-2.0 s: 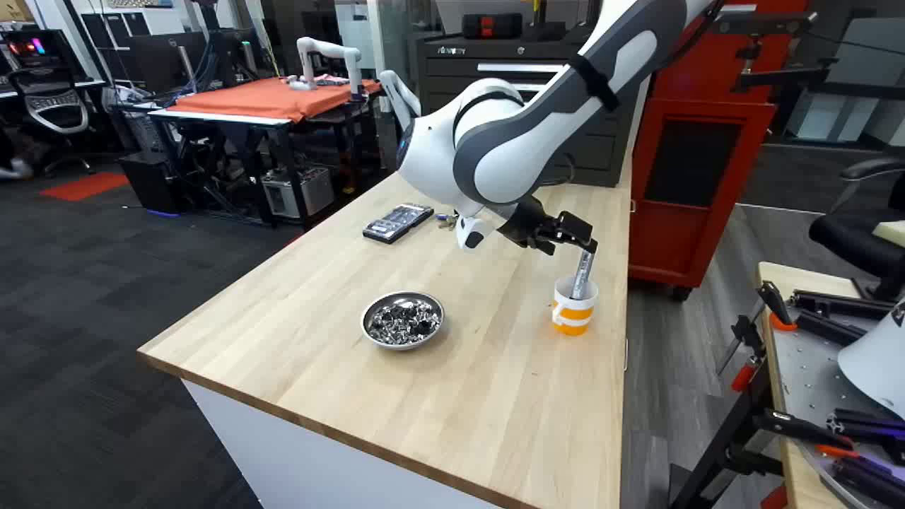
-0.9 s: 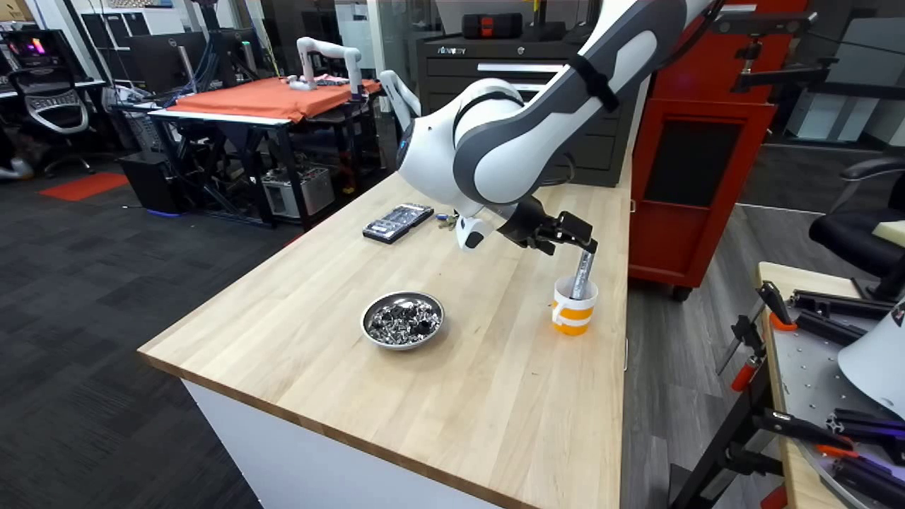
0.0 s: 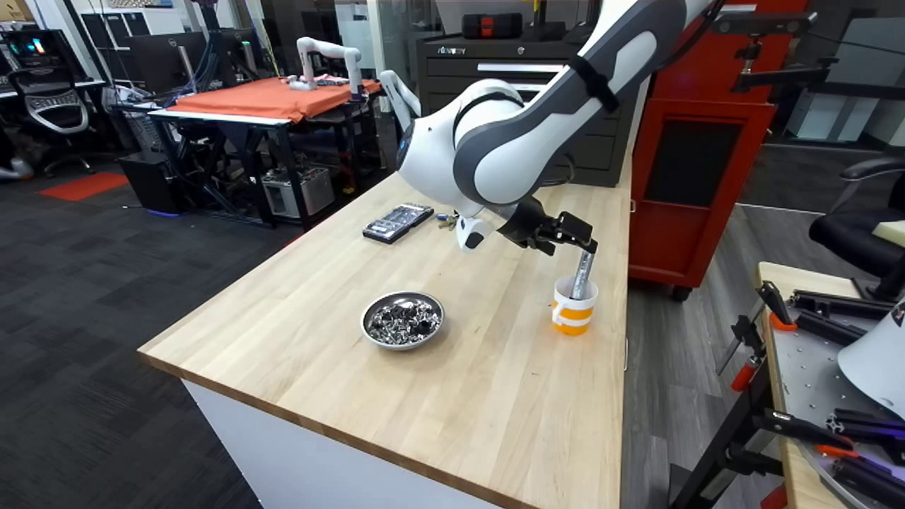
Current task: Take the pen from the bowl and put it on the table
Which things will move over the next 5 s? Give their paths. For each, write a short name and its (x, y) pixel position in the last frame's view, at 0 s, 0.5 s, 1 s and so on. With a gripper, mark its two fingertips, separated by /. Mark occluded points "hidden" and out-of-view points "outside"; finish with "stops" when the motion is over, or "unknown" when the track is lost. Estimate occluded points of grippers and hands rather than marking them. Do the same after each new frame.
gripper: (553, 251)/(591, 248) (550, 242)/(587, 243) (545, 230)/(576, 238) (555, 230)/(579, 246) (575, 234)/(591, 258) (594, 238)/(603, 266) (588, 241)/(593, 268) (581, 245)/(580, 267) (577, 250)/(576, 268) (588, 255)/(591, 273) (588, 248)/(596, 268)

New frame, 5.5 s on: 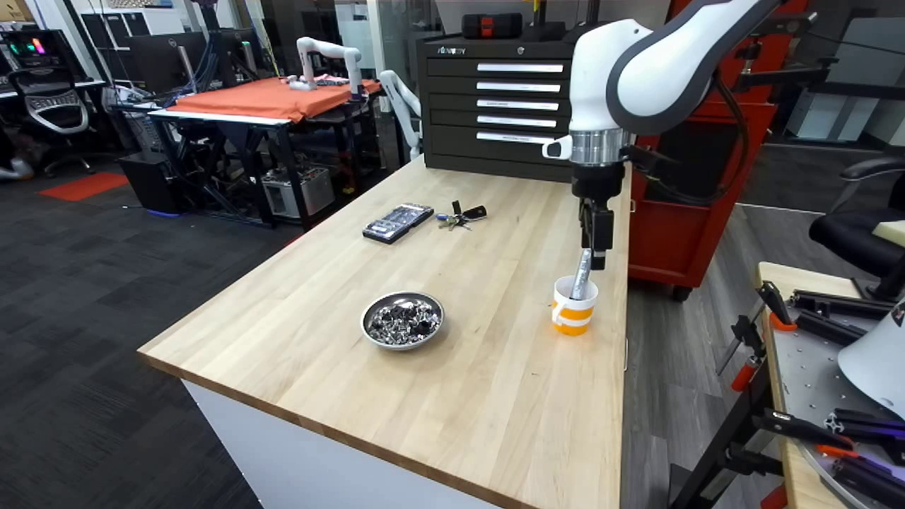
grey marker with black cap: (580, 284) (580, 284) (580, 284) (572, 283) (560, 281) (559, 272) (562, 249) (563, 218) (557, 211) (544, 224) (540, 242)
white mug with orange stripes: (573, 307) (573, 307) (573, 307) (565, 304) (551, 297) stops
gripper: (587, 247)/(596, 267) (587, 246)/(597, 267) (586, 246)/(598, 268) (580, 257)/(586, 270) (578, 260)/(581, 266) (576, 253)/(580, 258) (582, 225)/(585, 231) (581, 190)/(584, 196) (577, 187)/(579, 193) (564, 207)/(564, 213) (556, 224)/(556, 231)

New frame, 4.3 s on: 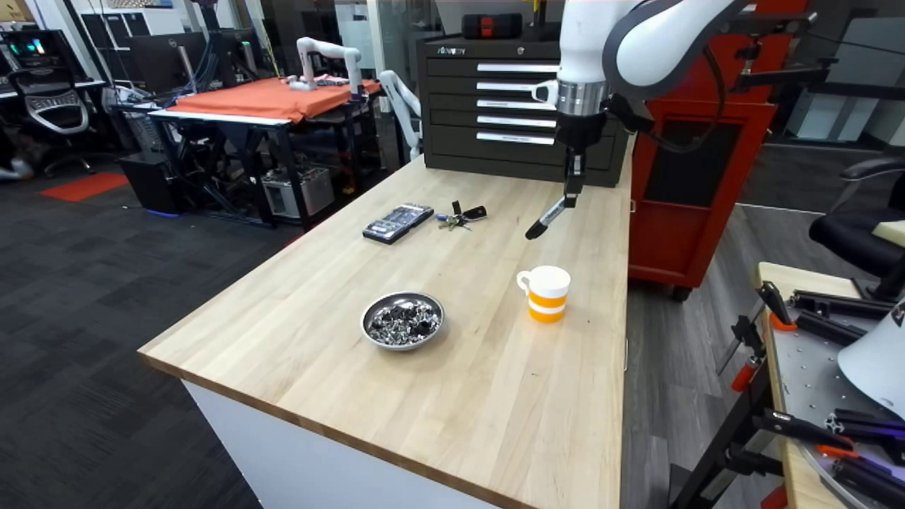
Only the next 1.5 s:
grey marker with black cap: (547, 218) (538, 236) (546, 254) (553, 266)
gripper: (568, 199)/(568, 205) (557, 220)/(557, 226) (557, 225)/(558, 239) (560, 216)/(561, 241)

